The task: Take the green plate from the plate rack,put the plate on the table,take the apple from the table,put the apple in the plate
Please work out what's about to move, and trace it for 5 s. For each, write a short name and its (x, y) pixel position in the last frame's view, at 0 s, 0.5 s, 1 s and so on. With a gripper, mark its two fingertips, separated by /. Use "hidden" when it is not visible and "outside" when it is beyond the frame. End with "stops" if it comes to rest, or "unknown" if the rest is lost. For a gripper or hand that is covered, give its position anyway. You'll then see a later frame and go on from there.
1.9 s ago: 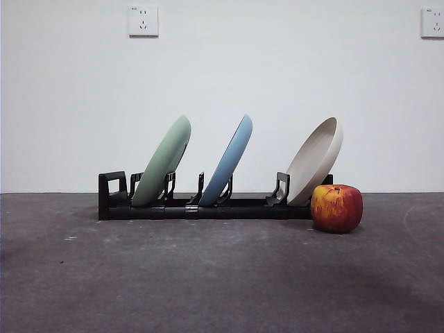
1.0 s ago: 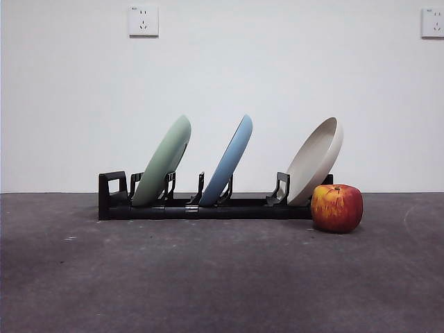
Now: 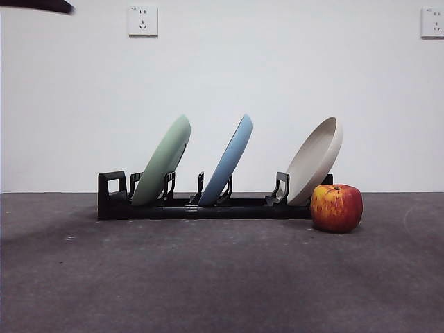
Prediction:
green plate: (162, 161) (162, 161) (162, 161) (162, 159) (158, 123) (161, 71) (176, 161) (191, 236) (196, 247) stops
left gripper: (74, 10)/(104, 0) (156, 112)/(194, 99) (164, 143)/(202, 136) (172, 137)/(190, 135) (173, 95)/(179, 96) (182, 41)/(188, 43) (195, 152)/(201, 161) (199, 240)/(213, 280) (209, 198)/(232, 242) (216, 74)/(250, 87) outside
right gripper: outside outside outside outside outside outside outside outside outside (379, 57)/(426, 69) (317, 160)/(371, 167)

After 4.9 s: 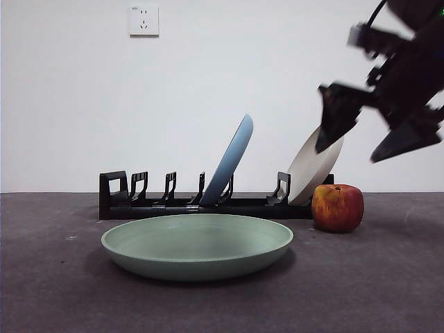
red and yellow apple: (336, 209) (336, 209) (340, 209) (279, 191) (234, 204) (226, 223) stops
left gripper: outside outside outside outside outside outside outside (150, 14)/(170, 7) (153, 17)/(160, 13) outside outside
right gripper: (318, 152)/(373, 160) (312, 190)/(366, 195) (315, 206)/(364, 208) (254, 188)/(302, 187) (207, 201)/(260, 198) (199, 196)/(258, 197) (282, 92)/(342, 124) (379, 7)/(434, 66) outside outside outside

